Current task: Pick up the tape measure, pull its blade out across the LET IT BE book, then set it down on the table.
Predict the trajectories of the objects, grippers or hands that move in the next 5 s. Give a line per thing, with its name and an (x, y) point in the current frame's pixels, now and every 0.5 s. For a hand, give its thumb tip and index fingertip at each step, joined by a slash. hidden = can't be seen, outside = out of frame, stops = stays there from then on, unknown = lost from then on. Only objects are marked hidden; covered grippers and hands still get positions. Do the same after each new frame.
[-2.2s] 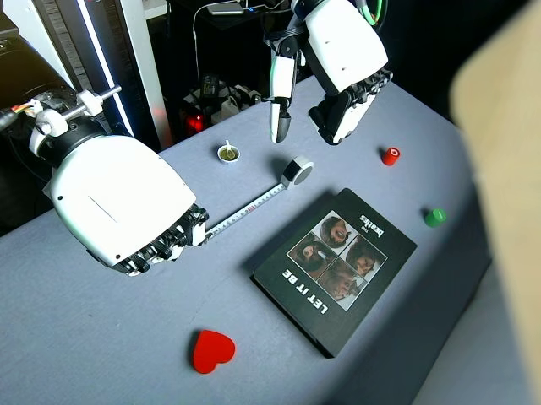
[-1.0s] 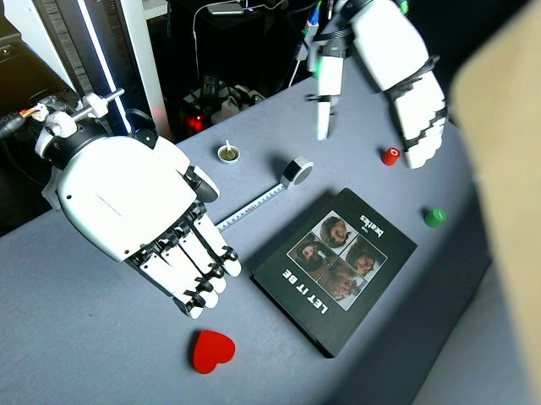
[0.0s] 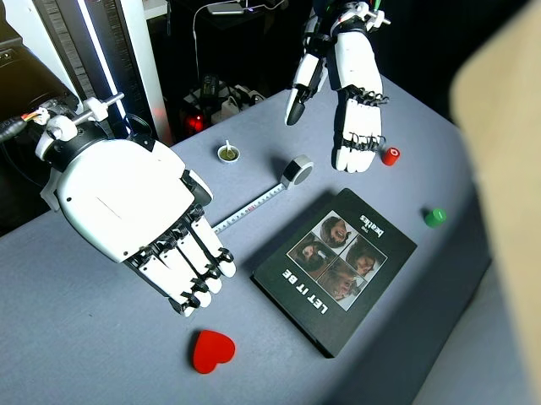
grey tape measure: (272, 191) (272, 191) (272, 191) (272, 191) (272, 191) (272, 191) (272, 191) (271, 189) (267, 183) (275, 179) (320, 186)
left robot hand: (208, 202)/(231, 274) (207, 203)/(229, 274) (206, 203)/(226, 273) (206, 203)/(224, 272) (206, 202)/(225, 271) (205, 202)/(223, 270) (204, 202)/(223, 270) (204, 202)/(221, 269) (204, 202)/(222, 268) (209, 201)/(229, 266) (233, 199)/(257, 258)
right robot hand: (290, 124)/(339, 168) (287, 131)/(318, 173) (285, 138)/(301, 179) (288, 146)/(308, 182) (290, 154)/(314, 191) (290, 155)/(318, 192) (283, 157)/(309, 194) (283, 160)/(304, 193) (287, 165)/(294, 180) (294, 161)/(302, 176) (338, 159)/(349, 180)

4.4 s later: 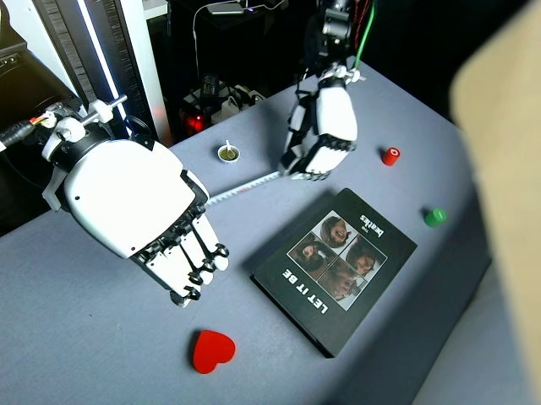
grey tape measure: (266, 178) (311, 184) (355, 191) (358, 192) stops
left robot hand: (205, 202)/(223, 267) (228, 200)/(251, 260) (252, 197)/(280, 252) (306, 179)/(321, 230) (347, 196)/(362, 230) (341, 198)/(353, 232) (348, 201)/(367, 233) (355, 203)/(382, 234) (350, 209)/(374, 231) (342, 215)/(360, 227) (341, 217)/(357, 227)
right robot hand: (285, 161)/(292, 175) (329, 159)/(339, 179) (373, 158)/(386, 183) (375, 158)/(391, 183) stops

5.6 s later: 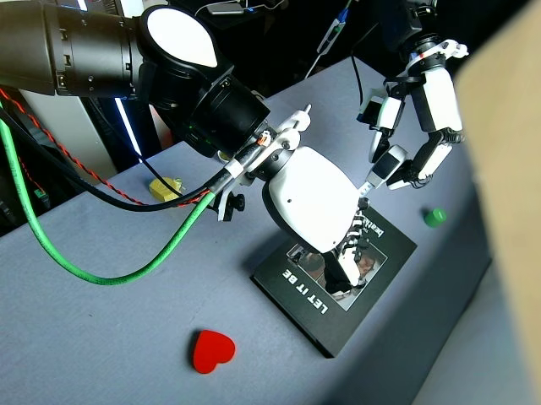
grey tape measure: (360, 194) (360, 194) (360, 194) (358, 195) (354, 197) (353, 200) (353, 202) (352, 205) (351, 208) (351, 212) (350, 214)
left robot hand: (341, 217)/(354, 227) (340, 216)/(349, 224) (339, 217)/(345, 223) (332, 223)/(338, 229) (321, 233)/(327, 239) (316, 240)/(322, 246) (309, 251)/(315, 257) (301, 265)/(308, 271) (294, 280)/(300, 286) (288, 292)/(295, 298) (286, 297)/(292, 303)

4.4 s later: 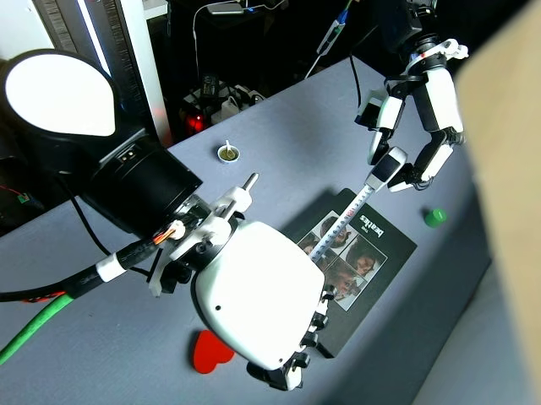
grey tape measure: (351, 212) (350, 213) (348, 215) (341, 215) (345, 216) (351, 220) (357, 223) stops
left robot hand: (288, 291)/(295, 297) (286, 296)/(293, 302) (286, 292)/(305, 321) (289, 274)/(338, 363) (292, 249)/(347, 332) (281, 225)/(335, 310) (270, 202)/(323, 288) (263, 186)/(315, 274) (263, 185)/(314, 271) stops
right robot hand: (373, 163)/(391, 189) (373, 163)/(392, 189) (373, 163)/(391, 189) (371, 163)/(388, 188) (374, 163)/(389, 187) (377, 167)/(393, 191) (381, 172)/(397, 195) (381, 174)/(397, 197) (376, 176)/(391, 198) stops

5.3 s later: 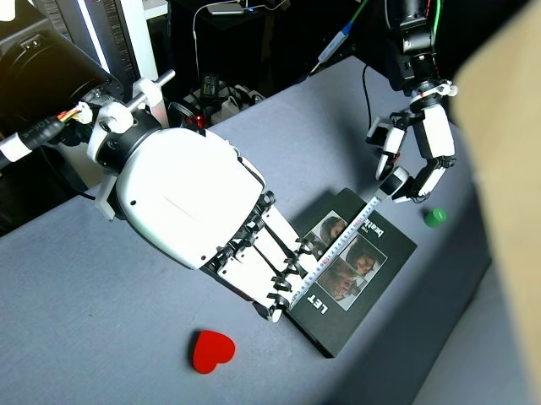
grey tape measure: (355, 225) (351, 219) (339, 196) (315, 186) (297, 186) (299, 196) (301, 204) (304, 199) stops
left robot hand: (262, 185)/(313, 268) (262, 185)/(311, 267) (261, 180)/(310, 262) (261, 181)/(310, 262) (261, 179)/(311, 261) (261, 178)/(310, 258) (259, 179)/(309, 259) (257, 182)/(305, 258) (255, 189)/(287, 251) (254, 197)/(273, 233) (254, 202)/(265, 222)
right robot hand: (379, 178)/(395, 200) (377, 173)/(393, 195) (367, 149)/(381, 173) (340, 143)/(354, 166) (322, 148)/(335, 170) (324, 154)/(338, 176) (328, 156)/(349, 183) (339, 151)/(374, 185) (368, 149)/(408, 186) (375, 161)/(401, 168) (379, 168)/(396, 158)

